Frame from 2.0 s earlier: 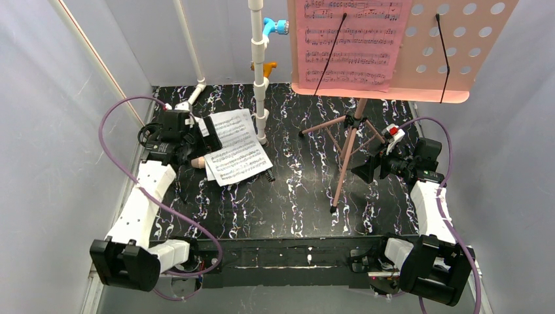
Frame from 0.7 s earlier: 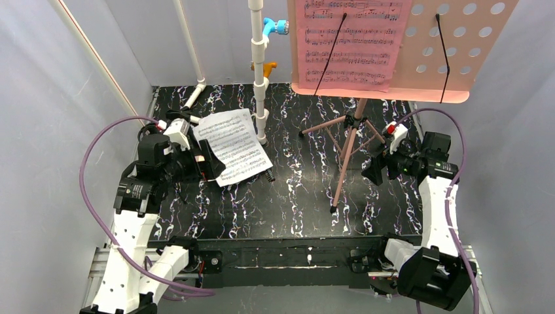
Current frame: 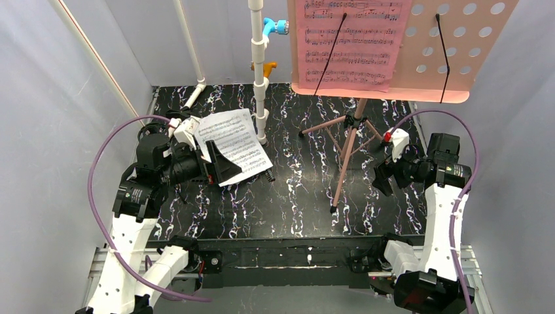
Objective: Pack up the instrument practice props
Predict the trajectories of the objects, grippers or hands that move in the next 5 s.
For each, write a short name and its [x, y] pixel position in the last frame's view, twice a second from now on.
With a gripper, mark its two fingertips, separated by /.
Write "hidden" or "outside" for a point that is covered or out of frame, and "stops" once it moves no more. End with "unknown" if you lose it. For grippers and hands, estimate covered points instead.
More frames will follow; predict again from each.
robot's left gripper: [223, 167]/[240, 170] [229, 164]/[245, 168] [235, 166]/[249, 171] stops
robot's right gripper: [372, 183]/[391, 167] [372, 183]/[389, 165] [369, 174]/[384, 154] [366, 155]/[381, 132] [365, 145]/[378, 120] [368, 133]/[382, 105] [371, 114]/[382, 87] [375, 94]/[384, 70] [379, 88]/[387, 63] [383, 84]/[392, 60] [384, 82]/[392, 59]

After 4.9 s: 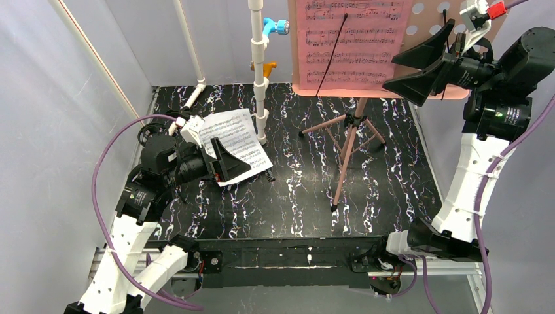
pink sheet music: [350, 43] [351, 42] [352, 41] [356, 39] [357, 39] [360, 40] [361, 41] [363, 41] stops
pink tripod music stand: [387, 66] [387, 65] [387, 64] [389, 62] [391, 62] [392, 62] [393, 62] stops
robot's right gripper: [384, 82]/[392, 59] [384, 81]/[391, 59] [384, 80]/[392, 59] [384, 70]/[394, 53] [385, 72]/[398, 56] [389, 72]/[406, 59] [390, 73]/[408, 61] [390, 74]/[408, 63] [390, 74]/[408, 64] [392, 71]/[406, 64] [391, 69]/[404, 63]

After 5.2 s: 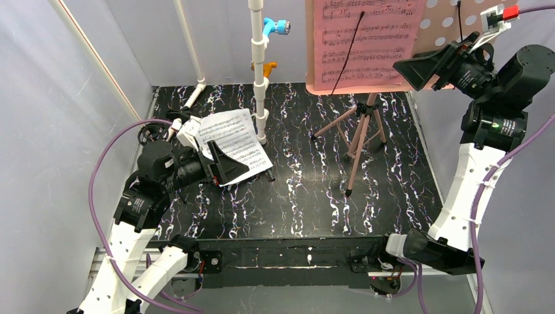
pink sheet music: [367, 42] [365, 38] [365, 43] [365, 44] [362, 46] [383, 42] [410, 36] [436, 32] [413, 74] [389, 116] [368, 155]
yellow sheet music: hidden hidden hidden hidden hidden hidden [382, 42] [398, 42] stops
robot's left gripper: [233, 167]/[248, 169] [233, 167]/[249, 168] [233, 167]/[248, 168] [233, 167]/[248, 169] [233, 167]/[248, 169] [232, 167]/[248, 169] [232, 167]/[247, 169] [232, 167]/[248, 169] [234, 163]/[247, 171] [251, 162]/[257, 186] [274, 179]/[283, 209]
robot's right gripper: [395, 61]/[414, 55] [386, 64]/[402, 59] [388, 65]/[395, 62] [395, 56]/[397, 55] [389, 51]/[389, 51] [429, 41]/[429, 41] [469, 29]/[469, 29] [491, 23]/[491, 23] [412, 60]/[412, 60] [395, 90]/[395, 90] [380, 124]/[380, 124]

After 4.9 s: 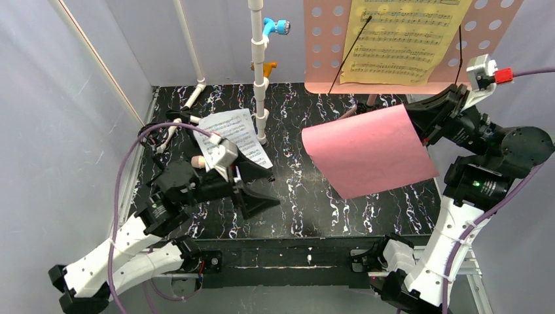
pink sheet music: [370, 151] [355, 175] [350, 187] [354, 187] [354, 188] [350, 192] [336, 194] [298, 189] [271, 200] [258, 204] [250, 195]
robot's left gripper: [273, 172]/[279, 201] [274, 184]/[283, 213] [285, 202]/[293, 227] [287, 175]/[298, 204] [302, 169]/[311, 193] [308, 177]/[308, 177] [307, 184]/[307, 184] [288, 183]/[288, 183] [270, 202]/[270, 202] [260, 206]/[260, 206] [253, 194]/[253, 194]
robot's right gripper: [387, 108]/[387, 108] [374, 136]/[374, 136] [366, 157]/[366, 157] [364, 161]/[364, 161] [364, 161]/[364, 161] [364, 162]/[364, 162] [361, 164]/[364, 162] [359, 165]/[368, 159] [359, 167]/[372, 161] [359, 170]/[373, 163] [358, 171]/[372, 165]

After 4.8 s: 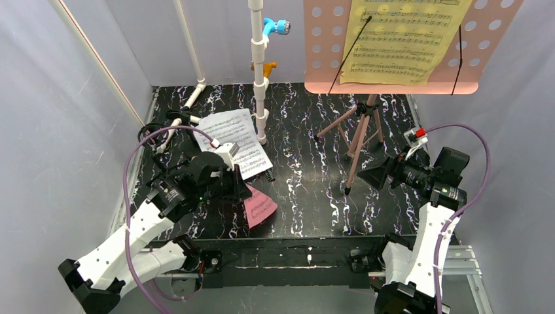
pink sheet music: [252, 200] [246, 187] [248, 172] [250, 158] [243, 164] [243, 163] [242, 162] [241, 160] [240, 159] [238, 160] [236, 161]
robot's left gripper: [252, 193]/[252, 193] [245, 181]/[245, 181] [237, 175]/[237, 175] [246, 147]/[246, 147] [231, 174]/[231, 174] [229, 168]/[229, 168] [227, 166]/[227, 166] [226, 165]/[226, 165] [219, 166]/[223, 165] [202, 169]/[225, 164] [200, 171]/[224, 167]

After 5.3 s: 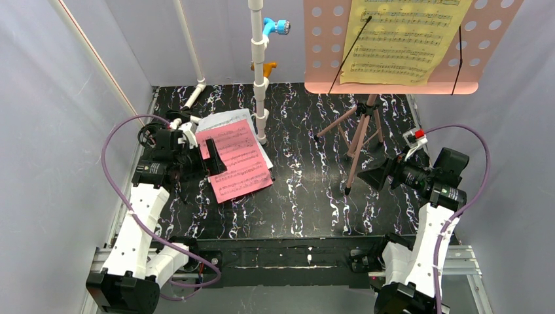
robot's left gripper: [202, 172]/[225, 169] [213, 180]/[233, 177] [221, 183]/[239, 180] [226, 183]/[242, 180] stops
robot's right gripper: [358, 172]/[373, 165] [359, 173]/[374, 166] [359, 173]/[374, 166] [360, 172]/[376, 164] [361, 169]/[377, 161] [363, 166]/[380, 157] [367, 160]/[385, 148] [372, 146]/[391, 130] [378, 124]/[397, 107] [387, 103]/[409, 89] [396, 86]/[422, 75]

